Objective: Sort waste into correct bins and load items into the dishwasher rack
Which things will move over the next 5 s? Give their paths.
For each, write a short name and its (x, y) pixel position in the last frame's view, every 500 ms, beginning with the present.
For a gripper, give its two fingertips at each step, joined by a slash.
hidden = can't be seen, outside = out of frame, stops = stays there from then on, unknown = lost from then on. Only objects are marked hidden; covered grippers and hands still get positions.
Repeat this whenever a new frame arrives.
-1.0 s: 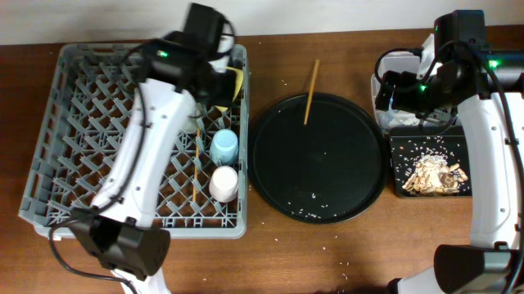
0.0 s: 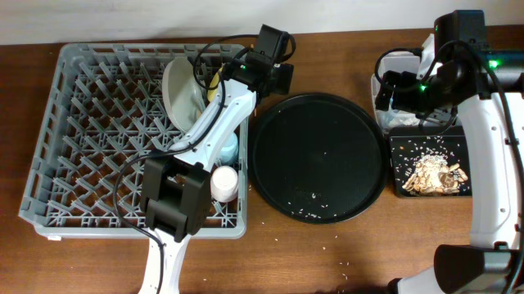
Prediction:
robot's left gripper: (260, 70)/(284, 75) (275, 59)/(302, 67) (259, 71)/(296, 82) (182, 64)/(229, 69) (145, 63)/(198, 65) (145, 64)/(198, 65) (145, 64)/(198, 66) (145, 64)/(198, 66) (145, 64)/(198, 66) (144, 47)/(197, 51) (90, 139)/(143, 134)
robot's right gripper: (377, 101)/(421, 112) (377, 101)/(421, 112) (377, 101)/(421, 112) (377, 101)/(421, 112) (377, 101)/(421, 112) (372, 109)/(420, 105) (360, 173)/(402, 166) (359, 180)/(400, 175) stops

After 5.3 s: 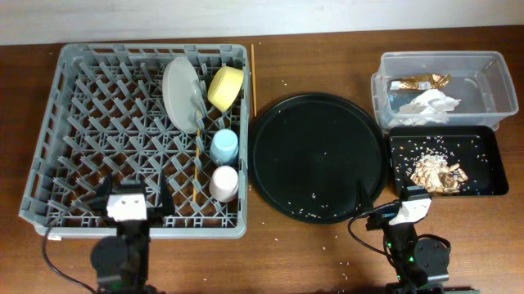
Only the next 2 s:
robot's left gripper: (111, 174)/(160, 171) (128, 187)/(174, 189) stops

